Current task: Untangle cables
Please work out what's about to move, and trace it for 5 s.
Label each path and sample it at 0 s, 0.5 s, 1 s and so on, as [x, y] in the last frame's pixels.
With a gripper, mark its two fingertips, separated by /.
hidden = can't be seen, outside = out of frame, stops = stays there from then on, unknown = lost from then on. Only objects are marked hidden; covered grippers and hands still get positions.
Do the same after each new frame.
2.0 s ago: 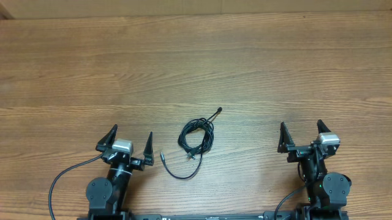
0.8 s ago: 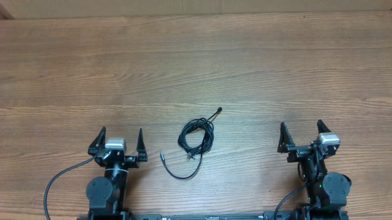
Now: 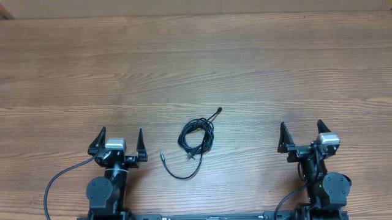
black cable with silver plug: [198, 134] [198, 134] [198, 134] [198, 134] [198, 134] [198, 134] [198, 134] [196, 127] [182, 112] [153, 97] [148, 97]
black cable with slim plug: [193, 145] [193, 145] [193, 145] [193, 145] [193, 145] [193, 145] [193, 145] [194, 138] [185, 120] [159, 101] [154, 101]
robot's left gripper: [106, 128]/[139, 130] [106, 128]/[139, 129] [109, 126]/[144, 130] [107, 121]/[144, 126] [140, 107]/[162, 110] [168, 109]/[186, 116] [180, 121]/[194, 129] [190, 130]/[191, 130] [174, 107]/[174, 107] [138, 103]/[139, 103] [130, 103]/[131, 103]
robot's right gripper: [284, 123]/[317, 121] [284, 123]/[317, 121] [284, 123]/[317, 121] [284, 123]/[317, 121] [284, 123]/[317, 121] [284, 123]/[317, 121] [284, 123]/[317, 121] [284, 123]/[317, 121] [284, 123]/[317, 121] [277, 125]/[303, 122] [258, 144]/[261, 140]

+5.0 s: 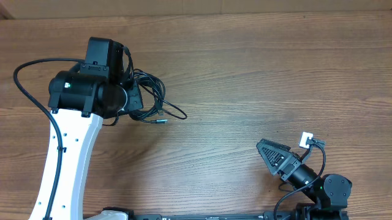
black cable with silver plug: [148, 97] [167, 100] [178, 109] [189, 117] [199, 115] [201, 109] [172, 96] [181, 102] [198, 112] [202, 112] [204, 113]
black cable with slim plug: [154, 101] [171, 106] [182, 115] [193, 123] [201, 124] [201, 120] [176, 104] [185, 110] [201, 121] [205, 121] [206, 123]
robot's left gripper: [130, 103]/[131, 103] [151, 105]/[151, 105] [170, 102]/[171, 102] [175, 118]/[176, 119] [185, 119]/[186, 119] [197, 103]/[197, 103] [144, 94]/[144, 94] [170, 102]/[170, 102] [185, 112]/[188, 114] [160, 122]/[184, 116] [184, 122]/[186, 120]
robot's right gripper: [258, 144]/[261, 140] [266, 134]/[278, 139] [247, 124]/[250, 118] [206, 119]/[213, 116] [205, 115]/[205, 115] [201, 125]/[201, 124] [197, 141]/[207, 138] [199, 123]/[210, 122] [209, 117]/[209, 117] [213, 112]/[213, 112] [211, 114]/[212, 114]

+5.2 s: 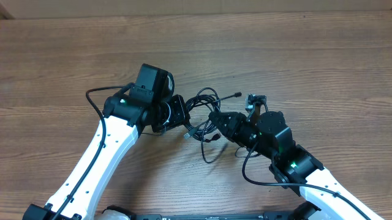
black cable with silver plug: [204, 114] [192, 101] [186, 109] [201, 121] [203, 126] [198, 126] [199, 131] [200, 136] [202, 140] [203, 138] [187, 110]
black cable with slim plug: [206, 125] [192, 111] [184, 118] [198, 130] [200, 134] [197, 135] [198, 139] [198, 142] [200, 145] [200, 144] [191, 117]
robot's left gripper: [186, 117]/[187, 116] [172, 98]/[173, 98] [168, 104]/[169, 104] [188, 114]/[189, 114] [195, 120]/[195, 120] [191, 112]/[191, 112] [147, 99]/[172, 92] [171, 113]/[188, 117] [182, 131]/[195, 139] [196, 138]/[196, 138] [178, 103]/[178, 103]
robot's right gripper: [212, 117]/[212, 117] [206, 127]/[214, 131] [201, 112]/[205, 121] [212, 103]/[213, 115] [214, 108]/[216, 117] [210, 117]/[210, 117] [204, 134]/[204, 134] [207, 124]/[207, 124] [205, 126]/[205, 126] [204, 129]/[204, 129] [222, 145]/[222, 145]

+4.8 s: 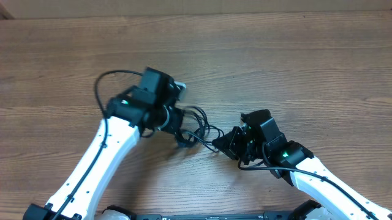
black cable with silver plug: [192, 126] [179, 86] [173, 90] [176, 101] [184, 103] [185, 106] [188, 109] [191, 112] [198, 115] [201, 110] [192, 94]
black cable with slim plug: [197, 131] [183, 95] [179, 98] [181, 106] [188, 109] [193, 114] [195, 116] [197, 118] [205, 122] [208, 118] [200, 102]
robot's left gripper: [179, 122]/[179, 122] [167, 83]/[167, 83] [162, 87]/[162, 87] [160, 100]/[161, 100] [174, 100]/[174, 100] [173, 98]/[173, 98] [159, 95]/[159, 95] [178, 102]/[178, 102] [191, 106]/[191, 106] [185, 103]/[185, 102] [161, 82]/[161, 82]
robot's right gripper: [214, 143]/[214, 143] [225, 145]/[232, 151] [203, 130]/[209, 135] [189, 121]/[192, 132] [190, 126]/[190, 126] [212, 134]/[213, 135] [207, 121]/[209, 124] [193, 122]/[195, 126] [207, 130]/[207, 130] [226, 134]/[230, 139] [225, 123]/[234, 134]

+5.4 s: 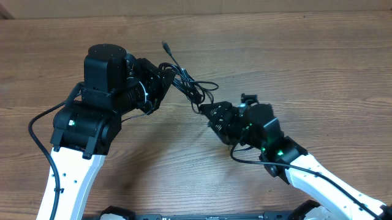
black cable with silver plug: [184, 81] [197, 66] [176, 60] [199, 78] [210, 89] [191, 82] [207, 88] [218, 96] [222, 100] [223, 101] [211, 99]
black cable with slim plug: [193, 89] [202, 87] [179, 72] [200, 89] [216, 101] [213, 99] [219, 110] [226, 118] [229, 120] [224, 119] [207, 117]
robot's left gripper: [174, 74]/[174, 74] [187, 47]/[187, 47] [169, 53]/[169, 53] [201, 81]/[201, 81] [209, 83]/[209, 83] [170, 66]/[170, 66] [197, 79]/[197, 79] [215, 91]/[215, 91] [229, 107]/[229, 107] [207, 90]/[207, 90] [165, 84]/[165, 84]
robot's right gripper: [202, 108]/[209, 122] [203, 121]/[213, 133] [219, 119]/[232, 131] [217, 101]/[224, 100] [222, 114]/[222, 114] [258, 114]/[258, 114] [246, 93]/[250, 93] [215, 105]/[216, 108] [222, 92]/[223, 97] [241, 99]/[241, 99] [251, 94]/[253, 100]

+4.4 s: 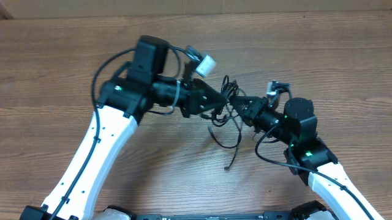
black cable with silver plug: [225, 101] [213, 99] [207, 104] [219, 121] [212, 105] [215, 92] [208, 93] [203, 95] stops
black cable with slim plug: [227, 120] [210, 118] [200, 119] [214, 127] [203, 109] [206, 105] [198, 108] [192, 110] stops
robot's left gripper: [224, 100]/[225, 100] [162, 84]/[162, 84] [202, 92]/[202, 92] [206, 93]/[206, 93] [184, 60]/[184, 60] [169, 38]/[169, 38] [141, 91]/[163, 71] [181, 106]/[194, 99] [191, 90]/[191, 90] [174, 106]/[179, 104] [197, 133]/[200, 132]
robot's right gripper: [232, 99]/[232, 99] [252, 95]/[252, 96] [246, 97]/[250, 103] [221, 107]/[231, 106] [238, 119]/[246, 122] [261, 110]/[275, 123] [253, 109]/[267, 120] [252, 111]/[267, 122] [250, 114]/[266, 125] [233, 123]/[255, 131] [247, 124]/[268, 136]

